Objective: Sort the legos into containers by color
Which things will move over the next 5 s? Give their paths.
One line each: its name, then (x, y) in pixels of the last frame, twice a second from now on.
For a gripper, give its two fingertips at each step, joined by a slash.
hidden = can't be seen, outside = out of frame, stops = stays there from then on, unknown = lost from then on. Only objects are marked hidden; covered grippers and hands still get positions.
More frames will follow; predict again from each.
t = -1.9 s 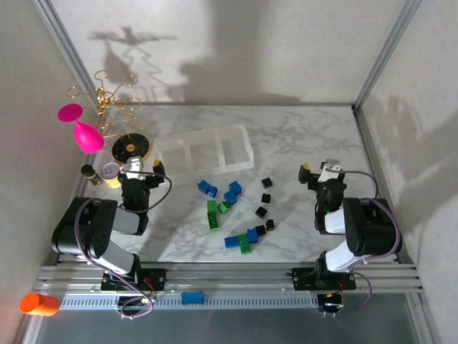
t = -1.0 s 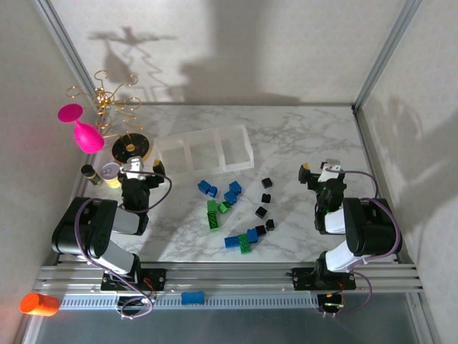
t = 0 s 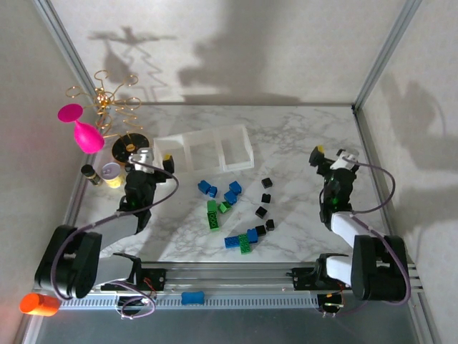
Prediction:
robot's left gripper: (139, 156)/(166, 155) (123, 153)/(145, 141) (157, 159)/(179, 151) (189, 184)/(210, 178) (191, 192)/(209, 182) (195, 188)/(211, 180) (196, 187)/(209, 180) (200, 188)/(210, 183) (200, 187)/(208, 183) (196, 184)/(205, 180) (176, 164)/(185, 161)
robot's right gripper: (322, 147)/(346, 156) (318, 145)/(339, 159) (276, 158)/(298, 164) (241, 182)/(263, 181) (238, 181)/(260, 180) (240, 176)/(262, 177) (241, 175)/(263, 176) (240, 176)/(263, 176) (240, 176)/(263, 176) (238, 175)/(260, 175) (220, 173)/(242, 170)

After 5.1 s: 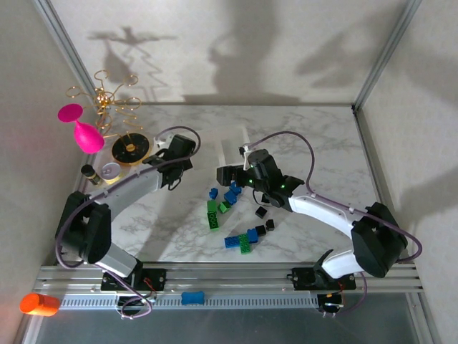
robot's left gripper: (171, 161)/(180, 158) (165, 151)/(174, 148) (165, 151)/(176, 149) (167, 142)/(179, 139) (194, 164)/(208, 164) (206, 184)/(219, 185) (207, 192)/(217, 193) (210, 191)/(216, 192) (208, 181)/(214, 182) (186, 163)/(193, 162) (169, 149)/(176, 148)
robot's right gripper: (219, 171)/(241, 169) (220, 169)/(242, 167) (221, 168)/(243, 166) (223, 168)/(246, 166) (227, 173)/(250, 173) (233, 185)/(255, 187) (234, 183)/(256, 186) (234, 183)/(256, 186) (234, 181)/(256, 183) (225, 173)/(246, 172) (219, 170)/(239, 168)

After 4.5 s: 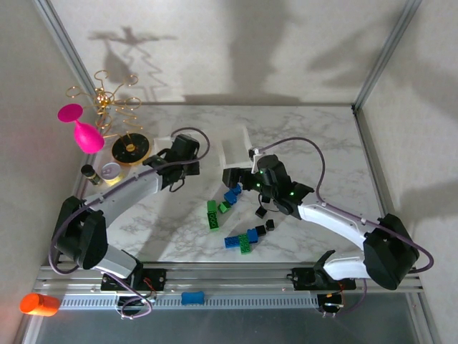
robot's left gripper: (185, 162)/(192, 162) (169, 149)/(176, 147) (170, 148)/(176, 146) (169, 147)/(178, 145) (175, 146)/(184, 144) (205, 167)/(216, 166) (221, 185)/(234, 184) (229, 185)/(242, 184) (236, 183)/(246, 183) (236, 183)/(244, 183) (231, 164)/(240, 164)
robot's right gripper: (225, 173)/(246, 172) (219, 170)/(239, 168) (220, 169)/(241, 168) (221, 169)/(242, 167) (226, 165)/(248, 165) (241, 172)/(262, 176) (248, 174)/(269, 180) (252, 175)/(272, 181) (254, 176)/(275, 183) (255, 176)/(275, 184) (249, 170)/(269, 173)

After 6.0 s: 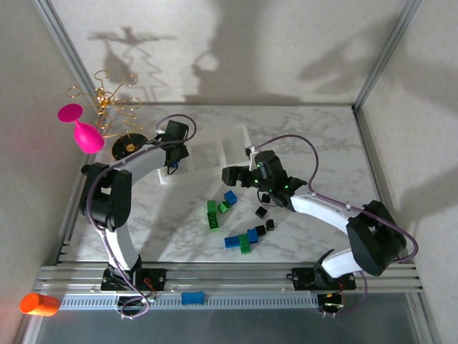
blue square brick: (230, 197) (230, 197) (230, 197) (230, 197) (231, 197) (231, 198) hidden hidden hidden hidden (180, 161)
robot's left gripper: (169, 153)/(178, 150) (170, 149)/(180, 145) (193, 152)/(205, 150) (212, 182)/(227, 181) (221, 197)/(236, 197) (230, 193)/(244, 194) (232, 196)/(242, 197) (233, 193)/(241, 194) (203, 162)/(212, 160) (169, 156)/(178, 153) (170, 156)/(180, 153)
robot's right gripper: (224, 172)/(244, 171) (225, 170)/(246, 169) (240, 170)/(261, 173) (250, 185)/(270, 189) (253, 186)/(274, 191) (255, 185)/(275, 191) (256, 185)/(276, 191) (254, 184)/(275, 188) (242, 176)/(261, 178) (236, 171)/(255, 174) (238, 169)/(257, 172)

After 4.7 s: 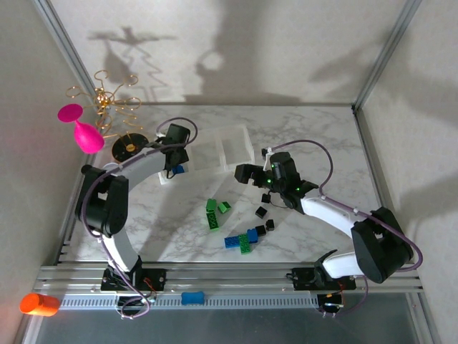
robot's left gripper: (169, 157)/(177, 155) (170, 155)/(181, 151) (179, 155)/(191, 152) (194, 184)/(207, 183) (198, 191)/(212, 190) (198, 191)/(213, 191) (198, 191)/(213, 191) (198, 191)/(212, 191) (197, 190)/(212, 190) (174, 177)/(191, 173) (149, 173)/(167, 165)
robot's right gripper: (237, 170)/(256, 173) (239, 169)/(258, 172) (239, 181)/(259, 182) (238, 203)/(257, 202) (246, 232)/(262, 232) (248, 236)/(262, 236) (246, 234)/(258, 234) (246, 233)/(257, 233) (248, 228)/(257, 228) (222, 184)/(231, 183) (185, 160)/(192, 158)

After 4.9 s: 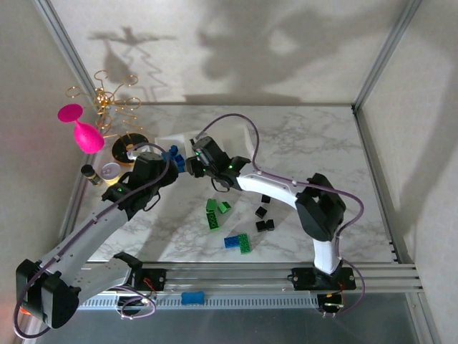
long blue brick: (232, 242) (232, 242) (232, 242) (232, 242) (232, 242) hidden hidden hidden hidden (230, 216) (214, 182)
robot's left gripper: (152, 173)/(169, 165) (148, 176)/(165, 167) (150, 175)/(167, 167) (167, 177)/(184, 171) (200, 202)/(217, 203) (223, 230)/(237, 241) (224, 235)/(237, 247) (225, 238)/(233, 246) (226, 236)/(232, 242) (225, 223)/(231, 228) (211, 192)/(219, 194)
robot's right gripper: (190, 163)/(198, 161) (171, 154)/(180, 150) (173, 152)/(185, 147) (200, 156)/(215, 151) (236, 177)/(254, 177) (257, 189)/(277, 192) (260, 191)/(282, 197) (260, 193)/(282, 198) (256, 198)/(278, 203) (245, 208)/(265, 209) (236, 198)/(256, 198)

